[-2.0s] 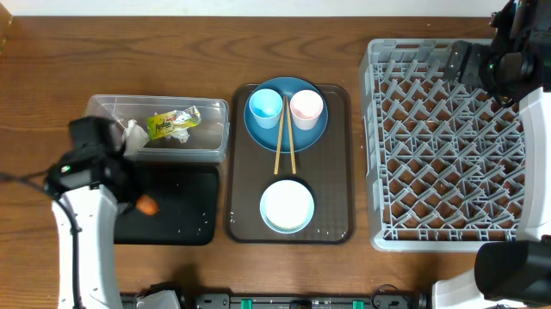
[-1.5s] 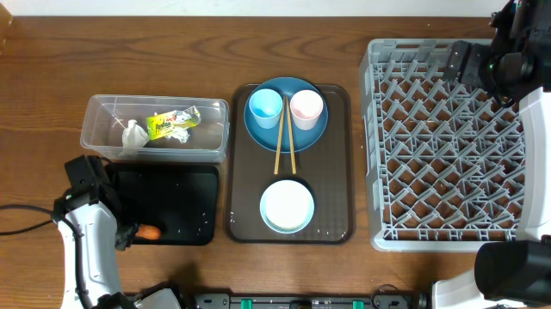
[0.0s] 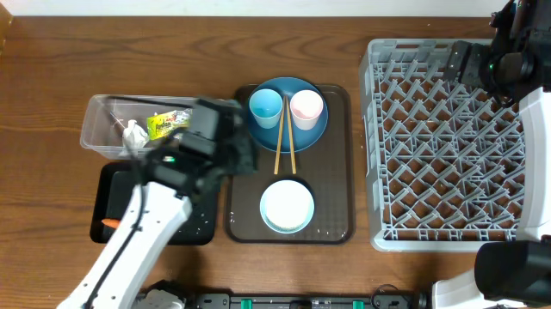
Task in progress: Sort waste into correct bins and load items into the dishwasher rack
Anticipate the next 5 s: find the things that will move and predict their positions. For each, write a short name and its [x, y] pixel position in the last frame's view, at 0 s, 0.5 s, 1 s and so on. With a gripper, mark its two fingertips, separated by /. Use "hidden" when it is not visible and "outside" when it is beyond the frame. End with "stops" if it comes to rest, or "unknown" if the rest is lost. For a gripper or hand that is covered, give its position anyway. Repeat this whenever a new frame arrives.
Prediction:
robot's left gripper: [242, 153]/[258, 151] [288, 175]/[301, 177] [302, 184]/[315, 190] [315, 203]/[328, 211] [308, 204]/[320, 212] [304, 206]/[317, 213] [305, 209]/[317, 217] [306, 215]/[312, 218] [303, 216]/[310, 220] [301, 214]/[309, 220] [301, 214]/[301, 215]

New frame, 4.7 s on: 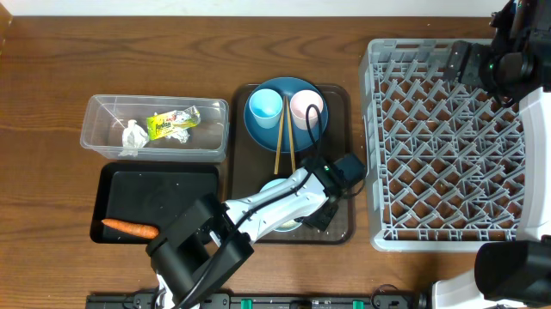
light blue bowl: [283, 204] [275, 200] [253, 191] [226, 183] [198, 175] [180, 167] [164, 171] [153, 184] [146, 178] [144, 172] [146, 172]
white rice: [284, 204] hidden hidden hidden [199, 177] [176, 173] [158, 178] [148, 205] [151, 212] stops
robot's left gripper: [304, 216]/[307, 218] [294, 215]/[295, 216] [284, 210]/[285, 211] [248, 184]/[249, 184] [220, 168]/[221, 168] [191, 156]/[192, 155] [174, 163]/[175, 162] [152, 176]/[152, 176] [144, 169]/[144, 168] [140, 163]/[140, 162] [140, 163]/[140, 162]

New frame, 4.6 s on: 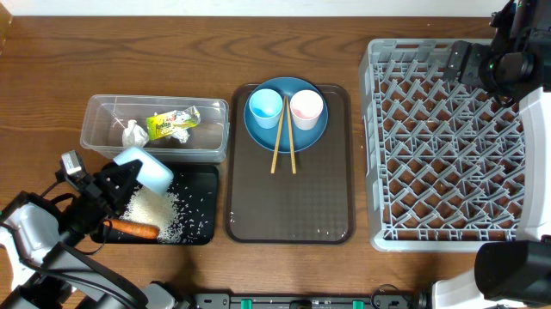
light blue bowl: [144, 171] [146, 173] [148, 172] [143, 178] [133, 167] [195, 161] [247, 177] [258, 190] [259, 194] stops
robot's left gripper: [140, 163]/[140, 163] [141, 163]/[140, 163] [142, 162]/[141, 161] [145, 172]/[145, 172] [132, 147]/[132, 146] [224, 152]/[225, 152] [274, 183]/[275, 183] [281, 200]/[282, 200] [281, 205]/[283, 205] [283, 201]/[292, 205] [287, 187]/[297, 192]

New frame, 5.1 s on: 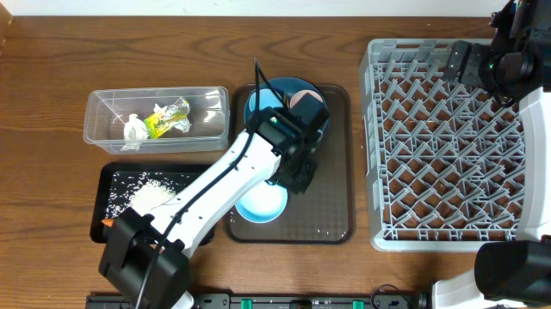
light blue cup: [265, 108] [265, 108] [265, 108] [265, 108] [265, 108] [265, 108] [266, 109] [267, 111] [264, 106] [258, 78] [260, 37]
robot's left gripper: [287, 179]/[297, 183] [254, 121]/[271, 122] [239, 92]/[253, 91] [245, 100]/[258, 98] [245, 100]/[258, 99] [246, 101]/[259, 100] [248, 111]/[256, 110] [248, 111]/[254, 110] [250, 110]/[251, 110] [232, 73]/[233, 73] [243, 38]/[244, 38]
robot's right gripper: [448, 64]/[497, 77] [448, 64]/[497, 77] [448, 64]/[497, 77] [449, 59]/[498, 71] [449, 59]/[498, 71] [449, 59]/[498, 71] [449, 59]/[498, 71] [449, 59]/[498, 71] [450, 56]/[499, 68] [446, 54]/[493, 67] [393, 39]/[416, 24]

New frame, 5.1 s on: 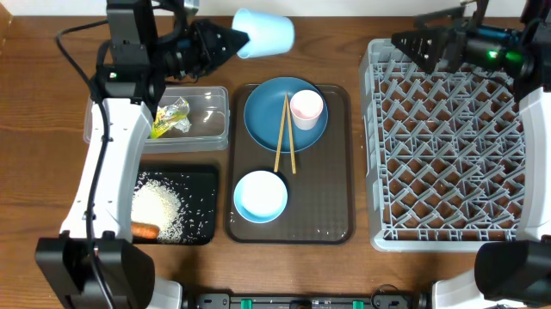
light blue cup: [263, 33] [274, 35] [284, 37] [291, 40] [291, 45] [291, 46] [289, 49] [288, 51] [287, 47] [285, 43] [302, 44]
robot's left gripper: [249, 38]/[249, 38] [262, 34]/[262, 34] [273, 40]/[273, 39] [277, 45]/[277, 45] [278, 52]/[278, 52] [278, 53]/[278, 53] [278, 55]/[278, 55] [278, 56]/[278, 56] [276, 56]/[276, 55] [276, 53]/[276, 52] [277, 54]/[277, 50]
robot's right gripper: [392, 40]/[410, 22] [344, 68]/[343, 36] [310, 76]/[314, 38] [308, 67]/[317, 27] [308, 72]/[311, 28] [301, 82]/[298, 38] [298, 79]/[296, 42] [290, 82]/[289, 45] [287, 71]/[288, 46] [285, 65]/[288, 42] [285, 61]/[289, 39]

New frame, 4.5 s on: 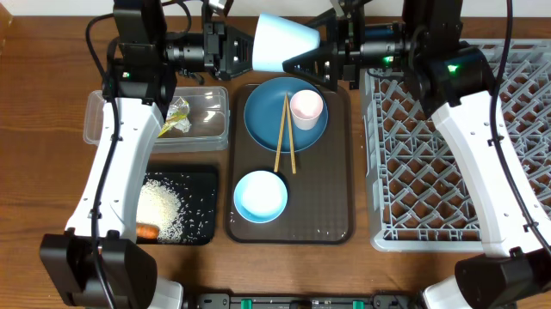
light blue cup: [285, 43] [303, 44] [321, 45] [354, 50] [438, 77] [469, 109] [451, 119] [440, 117] [429, 115] [424, 124] [421, 126]
robot's left gripper: [276, 53]/[276, 52] [276, 54]/[277, 49] [254, 39]/[256, 34] [251, 37]/[253, 31] stops
robot's right gripper: [285, 65]/[288, 42] [285, 61]/[289, 38] [300, 57]/[305, 38] [353, 63]/[372, 59] [441, 82]/[470, 84] [452, 114]/[480, 118] [438, 115]/[464, 119] [417, 116]/[441, 118] [417, 113]/[442, 115] [411, 123]/[440, 125] [409, 125]/[450, 129]

